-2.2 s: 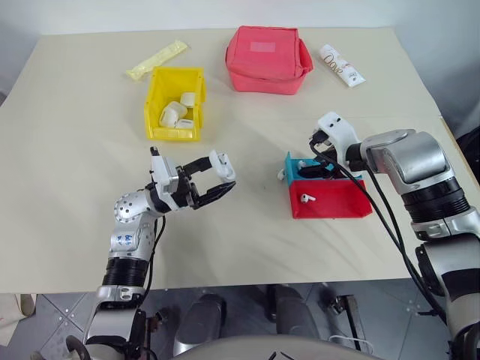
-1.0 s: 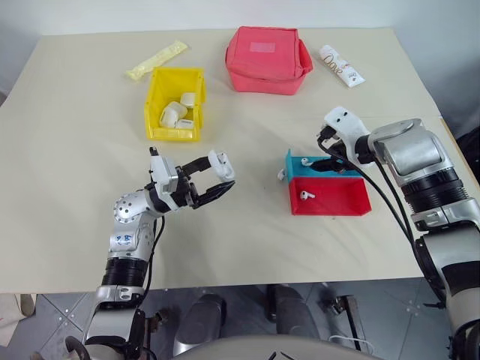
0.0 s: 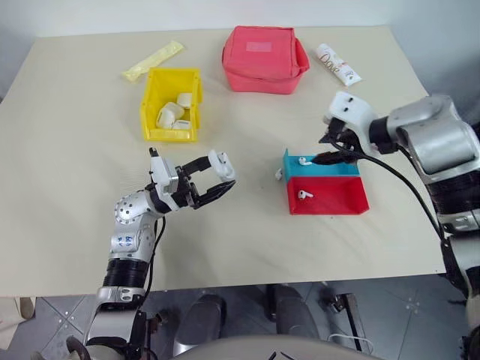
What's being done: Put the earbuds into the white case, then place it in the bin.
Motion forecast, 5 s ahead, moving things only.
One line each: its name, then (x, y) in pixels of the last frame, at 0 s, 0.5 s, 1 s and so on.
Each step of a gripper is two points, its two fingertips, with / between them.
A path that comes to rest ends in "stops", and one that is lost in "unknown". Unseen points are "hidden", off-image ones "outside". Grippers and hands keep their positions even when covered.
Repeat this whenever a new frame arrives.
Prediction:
white earbud charging case: (221, 166) (217, 171) (215, 174) (213, 176) (211, 178) (213, 180) (222, 185) (241, 182) (259, 179) (263, 174) (264, 169)
white earbud: (305, 161) (306, 162) (306, 162) (305, 162) (304, 161) (303, 160) (302, 151) (283, 168) (268, 162) (262, 168) (266, 169)
left gripper: (221, 157)/(235, 181) (216, 162)/(232, 186) (212, 165)/(229, 189) (211, 167)/(227, 191) (210, 169)/(226, 192) (211, 171)/(227, 194) (222, 177)/(236, 201) (243, 172)/(253, 202) (261, 169)/(267, 202) (265, 164)/(273, 196) (267, 160)/(274, 192)
right gripper: (313, 157)/(312, 160) (308, 154)/(306, 160) (303, 151)/(301, 160) (303, 154)/(300, 164) (303, 156)/(300, 166) (301, 155)/(299, 163) (301, 146)/(299, 154) (283, 161)/(281, 173) (267, 155)/(263, 166) (262, 161)/(257, 173) (267, 163)/(262, 174)

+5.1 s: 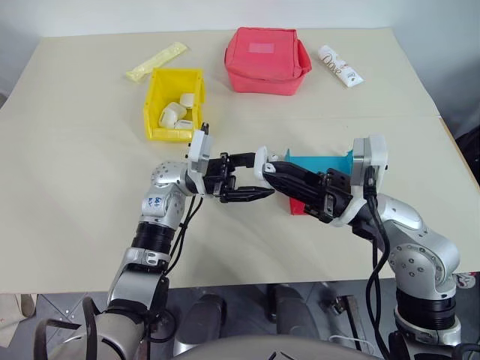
white earbud charging case: (265, 168) (266, 172) (268, 174) (266, 172) (258, 165) (257, 162) (259, 159) (263, 161) (239, 149) (202, 116) (173, 102)
white earbud: (267, 169) (269, 173) (271, 175) (272, 178) (263, 172) (263, 169) (265, 164) hidden hidden hidden hidden
left gripper: (267, 159)/(275, 191) (269, 163)/(277, 194) (270, 164)/(277, 196) (268, 163)/(275, 194) (259, 157)/(268, 187) (259, 153)/(266, 183) (261, 149)/(264, 177) (263, 151)/(266, 179) (238, 139)/(245, 166) (197, 109)/(212, 130) (161, 87)/(184, 110)
right gripper: (268, 163)/(263, 174) (269, 168)/(263, 179) (272, 170)/(266, 182) (274, 175)/(267, 188) (272, 178)/(262, 197) (276, 173)/(268, 189) (279, 142)/(278, 146) (254, 155)/(251, 159) (296, 157)/(293, 168) (320, 154)/(311, 178) (324, 150)/(312, 181)

